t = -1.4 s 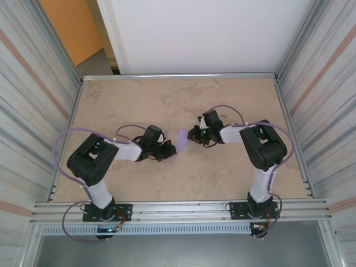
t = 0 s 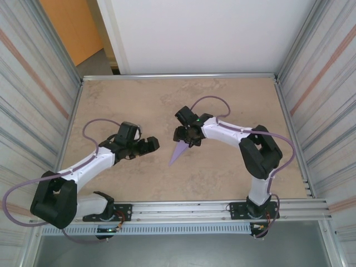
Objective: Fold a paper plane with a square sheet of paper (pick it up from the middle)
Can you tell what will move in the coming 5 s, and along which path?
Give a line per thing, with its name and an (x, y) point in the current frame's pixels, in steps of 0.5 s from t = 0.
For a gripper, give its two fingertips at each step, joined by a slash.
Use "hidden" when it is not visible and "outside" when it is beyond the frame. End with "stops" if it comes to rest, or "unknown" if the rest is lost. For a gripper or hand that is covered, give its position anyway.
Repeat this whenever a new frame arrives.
purple paper plane: (181, 145) (182, 146) (182, 147) (182, 147) (169, 140) (171, 143) (174, 144) stops
robot's left gripper: (143, 150)/(157, 145) (140, 152)/(156, 147) (140, 152)/(156, 147) (138, 152)/(154, 147) (132, 152)/(146, 144) (142, 151)/(152, 144) (162, 151)/(168, 148) (167, 146)/(170, 144) (166, 145)/(166, 144) stops
robot's right gripper: (178, 138)/(192, 141) (178, 141)/(192, 143) (184, 144)/(193, 145) (189, 144)/(189, 144) (171, 132)/(171, 132) (175, 140)/(175, 140) (178, 140)/(178, 140) (179, 140)/(179, 140) (182, 139)/(183, 140) (183, 138)/(183, 138) (183, 139)/(185, 140)

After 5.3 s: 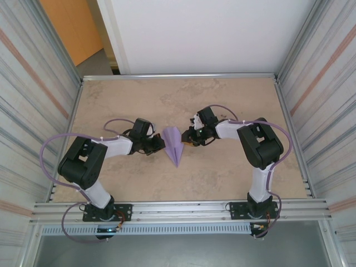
purple paper plane: (174, 144) (173, 143) (173, 143) (173, 143) (173, 143) (173, 144) (173, 144) (174, 143) (176, 142) (187, 127) (189, 118)
robot's left gripper: (165, 146)/(165, 146) (163, 145)/(164, 145) (164, 145)/(165, 144) (165, 145)/(165, 145) (165, 145)/(165, 145) (165, 145)/(165, 145) (165, 146)/(165, 146) (165, 146)/(165, 146) (157, 142)/(162, 139) (139, 145)/(151, 139) (134, 149)/(149, 142)
robot's right gripper: (181, 141)/(184, 142) (183, 142)/(183, 142) (182, 139)/(187, 141) (173, 148)/(181, 148) (166, 151)/(176, 149) (167, 153)/(176, 151) (171, 152)/(176, 151) (171, 152)/(176, 151) (177, 149)/(178, 149) (188, 124)/(188, 124) (189, 125)/(191, 125)

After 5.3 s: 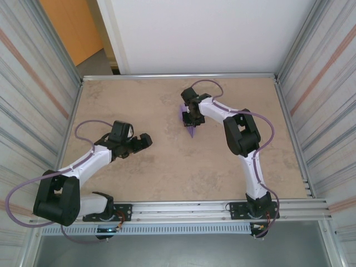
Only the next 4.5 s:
robot's left gripper: (134, 149)/(149, 142) (133, 150)/(149, 143) (133, 150)/(149, 143) (134, 149)/(149, 142) (133, 141)/(149, 134) (111, 127)/(130, 121) (96, 132)/(116, 127) (104, 127)/(124, 126) (108, 126)/(126, 127) (108, 125)/(127, 126)
robot's right gripper: (188, 124)/(192, 124) (185, 124)/(193, 123) (185, 121)/(195, 120) (186, 120)/(196, 119) (188, 110)/(198, 110) (216, 100)/(234, 103) (251, 118)/(270, 125) (244, 123)/(263, 128) (242, 119)/(261, 123) (239, 123)/(257, 125)

